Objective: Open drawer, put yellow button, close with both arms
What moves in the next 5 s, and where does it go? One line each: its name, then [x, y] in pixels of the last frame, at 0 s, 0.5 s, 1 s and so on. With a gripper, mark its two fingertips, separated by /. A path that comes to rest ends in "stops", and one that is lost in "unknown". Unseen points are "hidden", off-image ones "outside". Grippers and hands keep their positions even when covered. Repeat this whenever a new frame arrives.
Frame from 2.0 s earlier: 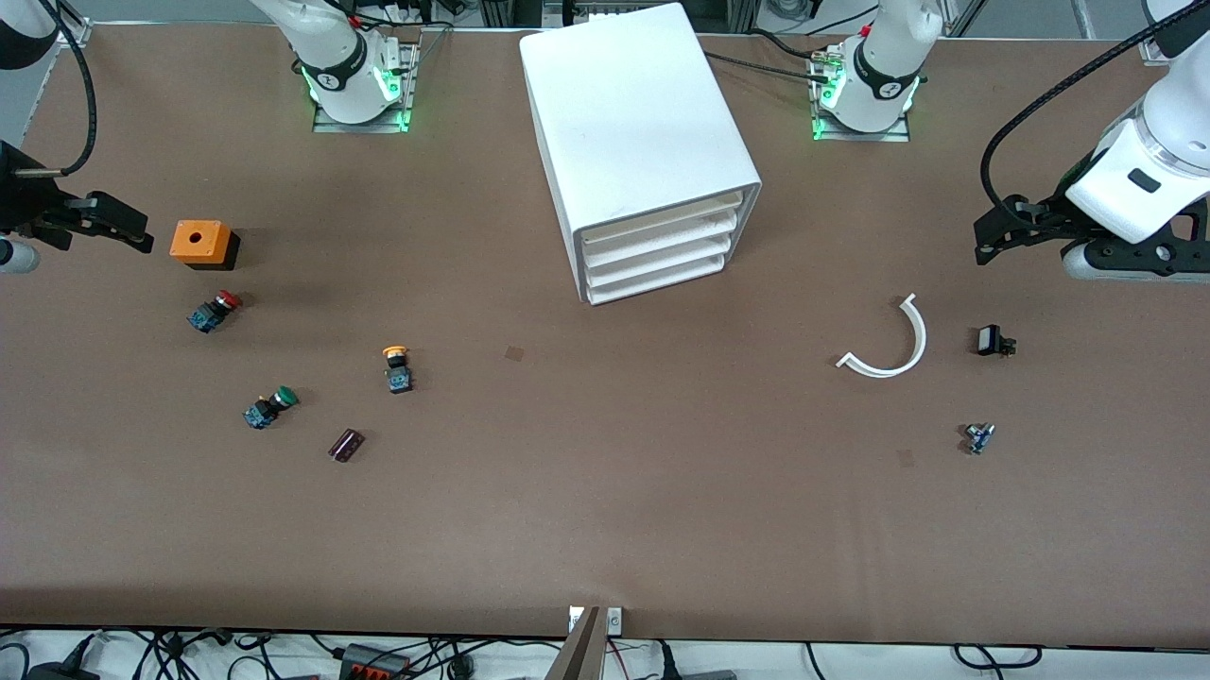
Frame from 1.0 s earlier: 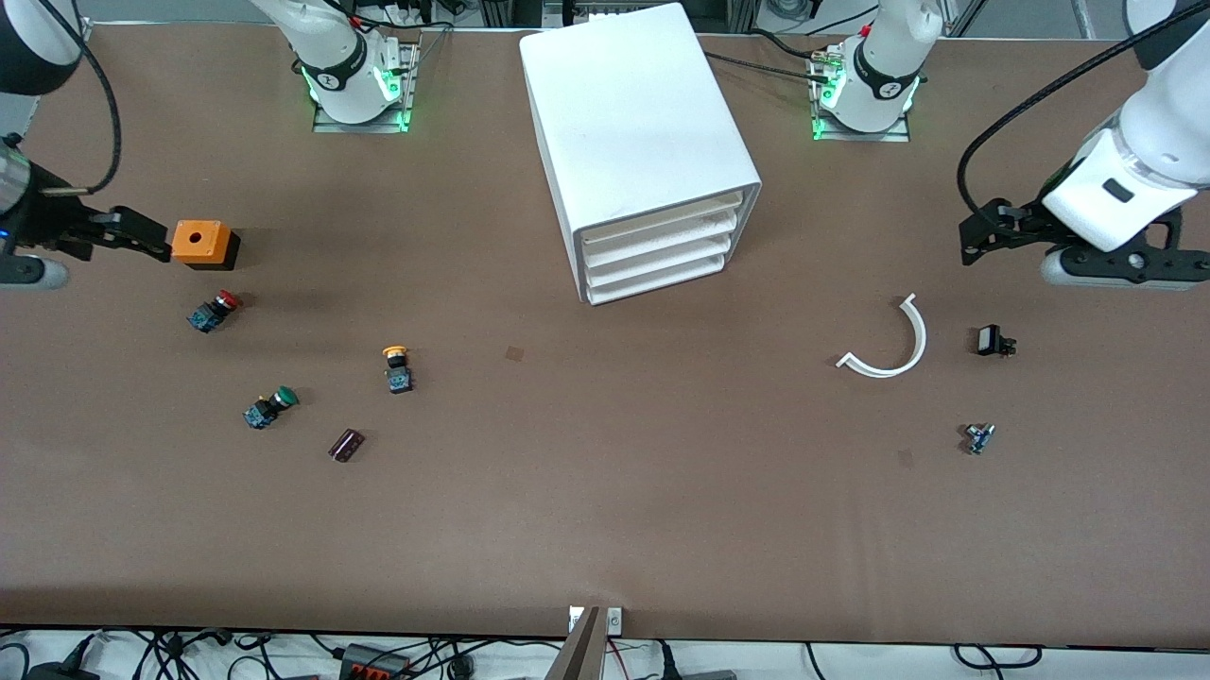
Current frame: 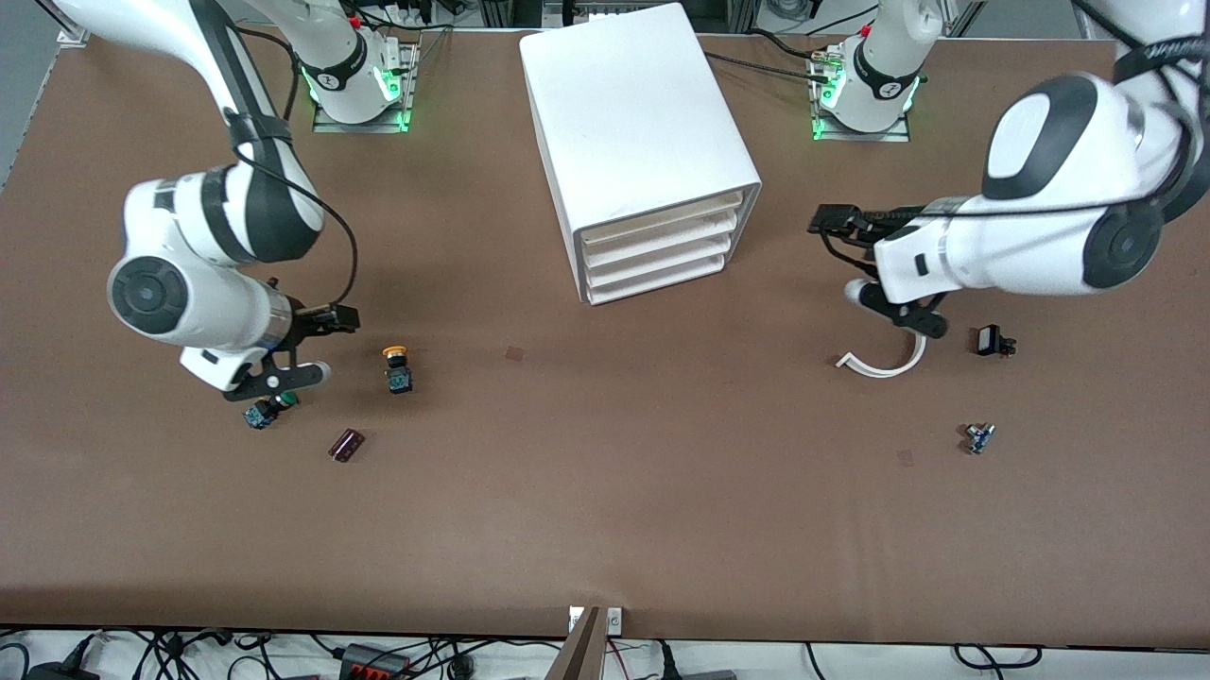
yellow push button: [397, 368] [397, 368] [397, 368] [393, 371] [384, 376] [374, 382] [371, 387] [431, 371] [502, 339] [585, 282] [635, 255]
white plastic drawer: [643, 140] [643, 140] [643, 140] [643, 140] [643, 140] [643, 140] [648, 161] [661, 208] [665, 221] stops
robot's left gripper: [811, 226]/[861, 252] [736, 235]/[753, 271] [714, 225]/[711, 257] [707, 217]/[699, 243] [691, 208]/[685, 224] [686, 206]/[684, 210] [695, 235]/[694, 239] [704, 277]/[703, 281] [707, 294]/[705, 302] [760, 317]/[756, 338] [791, 290]/[814, 305]
robot's right gripper: [291, 339]/[348, 327] [350, 359]/[402, 348] [364, 375]/[414, 365] [371, 376]/[419, 367] [386, 377]/[408, 373] [368, 396]/[393, 391] [359, 401]/[386, 395] [426, 392]/[454, 382] [486, 368]/[515, 358] [556, 324]/[584, 315] [615, 279]/[643, 270]

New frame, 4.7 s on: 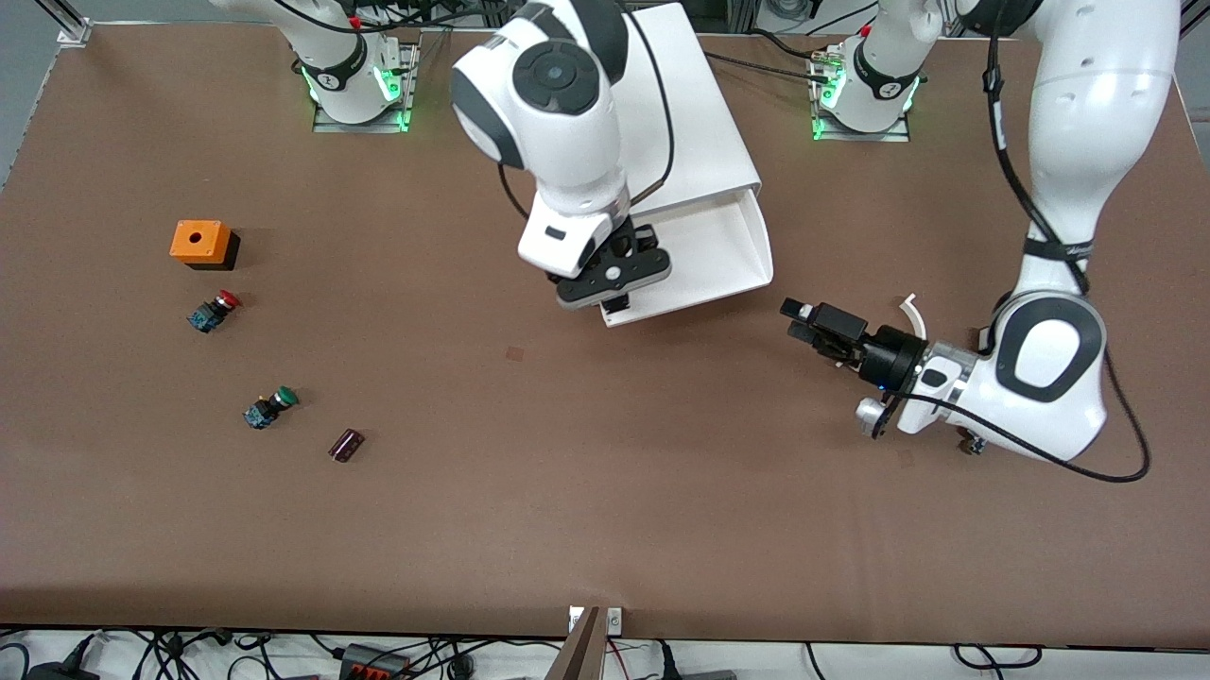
yellow push button: [624, 255] [644, 255] [664, 255] [667, 257] [667, 260] [667, 261] [667, 261] [663, 247] [659, 233] hidden hidden
white plastic drawer: [665, 221] [665, 221] [665, 221] [665, 221] [665, 221] [665, 221] [665, 221] [661, 207] [657, 192] [652, 173] [647, 154]
robot's left gripper: [782, 306]/[787, 327] [812, 291]/[853, 299] [841, 311]/[904, 313] [855, 325]/[920, 325] [848, 326]/[911, 324] [786, 340]/[846, 332] [716, 342]/[772, 334] [674, 316]/[729, 305] [657, 288]/[711, 278] [649, 261]/[703, 253] [645, 245]/[698, 238]
robot's right gripper: [594, 297]/[622, 287] [631, 268]/[659, 258] [649, 260]/[676, 253] [650, 264]/[682, 256] [616, 274]/[677, 262] [430, 341]/[497, 344] [232, 375]/[299, 381] [157, 359]/[226, 369] [47, 324]/[123, 326] [21, 290]/[101, 290] [41, 272]/[118, 275]

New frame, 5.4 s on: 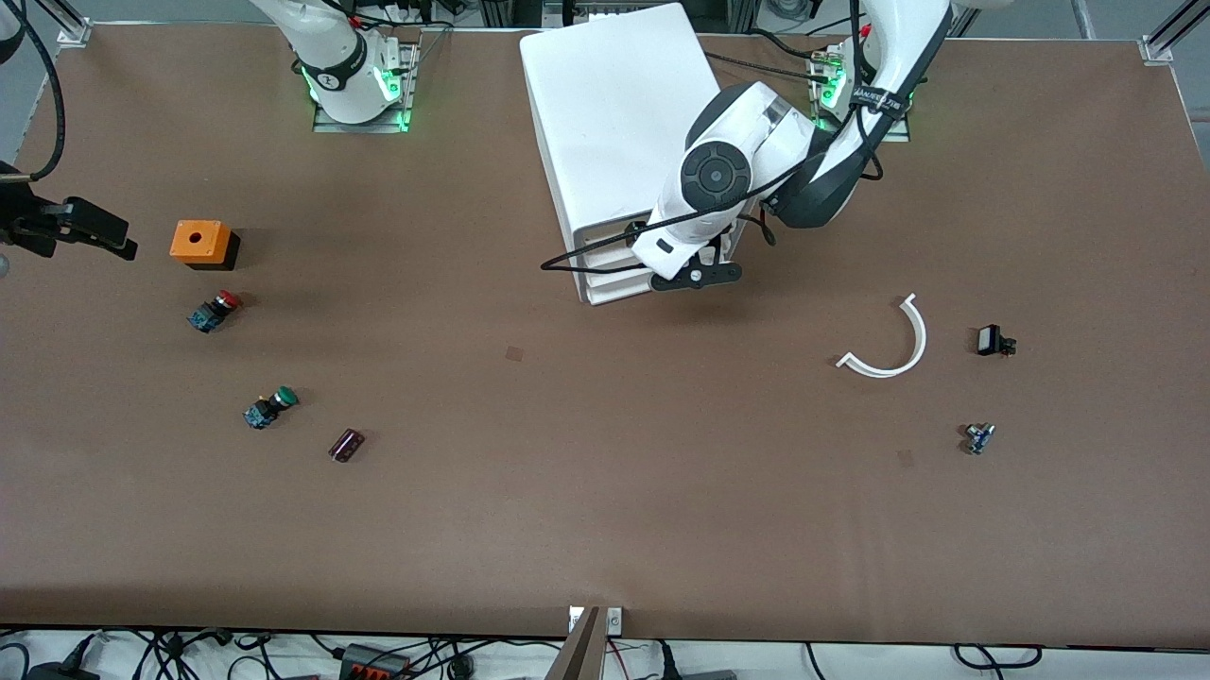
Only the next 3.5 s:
robot's left gripper: [643, 241]/[697, 234] [666, 269]/[722, 261] [808, 300]/[876, 305] [915, 279]/[992, 284] [1025, 263]/[1108, 273] [1011, 255]/[1089, 266] [1008, 249]/[1085, 260] [1006, 242]/[1081, 250]

